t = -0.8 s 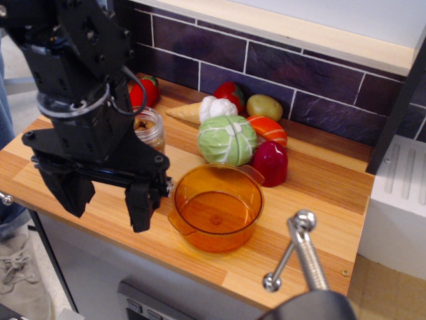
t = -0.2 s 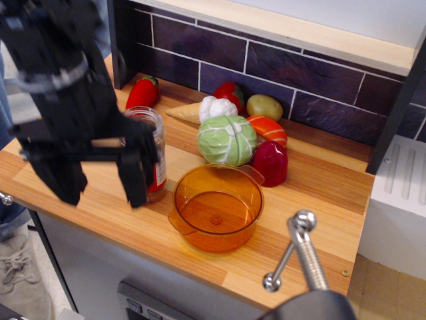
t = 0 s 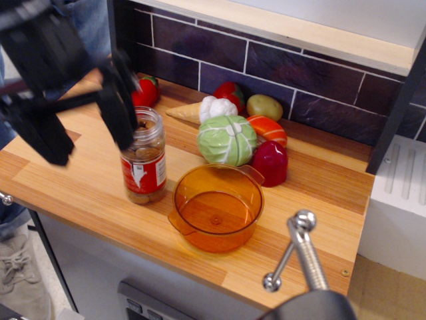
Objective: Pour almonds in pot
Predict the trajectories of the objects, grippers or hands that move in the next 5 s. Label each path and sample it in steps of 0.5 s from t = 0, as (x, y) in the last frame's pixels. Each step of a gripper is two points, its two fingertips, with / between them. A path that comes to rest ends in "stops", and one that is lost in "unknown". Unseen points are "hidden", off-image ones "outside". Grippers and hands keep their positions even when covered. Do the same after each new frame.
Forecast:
clear almond jar with red label: (142, 157) (142, 157) (142, 157) (142, 157) (147, 157) (158, 153) (172, 127) (191, 123) (206, 116) (210, 109) (215, 104)
brown almonds: (143, 161) (143, 161) (143, 161) (143, 161) (148, 160) (158, 156) (172, 129) (192, 126) (206, 118) (210, 113) (214, 111)
black robot gripper: (60, 164)/(125, 148) (44, 131)/(99, 103) (45, 124)/(91, 91) (75, 153)/(115, 124) (111, 165)/(147, 134) (133, 168)/(168, 137) (147, 141)/(187, 116) (163, 137)/(209, 115) (175, 125)/(226, 108) (180, 112)/(231, 99) (187, 102)/(237, 95)

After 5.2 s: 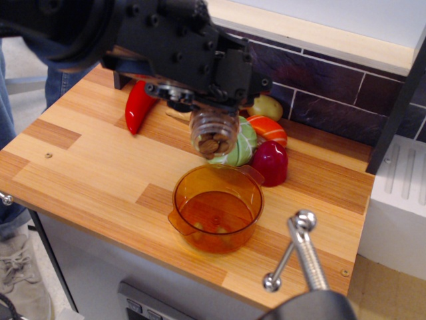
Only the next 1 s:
clear almond jar with red label: (217, 102) (230, 91) (235, 84)
brown almonds: (216, 110) (229, 106) (231, 109)
black robot gripper: (191, 97)/(239, 93) (206, 84)/(251, 89) (212, 76)/(255, 84)

